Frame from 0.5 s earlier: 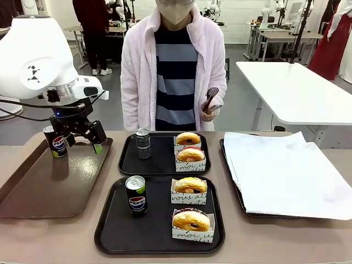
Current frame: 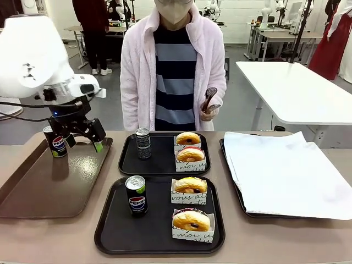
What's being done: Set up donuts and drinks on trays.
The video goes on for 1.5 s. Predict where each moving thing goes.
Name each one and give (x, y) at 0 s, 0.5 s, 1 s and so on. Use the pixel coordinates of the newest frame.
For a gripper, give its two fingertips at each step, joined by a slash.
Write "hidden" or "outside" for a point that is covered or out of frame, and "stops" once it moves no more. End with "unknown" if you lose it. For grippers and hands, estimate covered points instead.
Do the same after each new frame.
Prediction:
robot's left gripper: (98, 149)/(74, 146) (47, 127)/(31, 142) outside outside

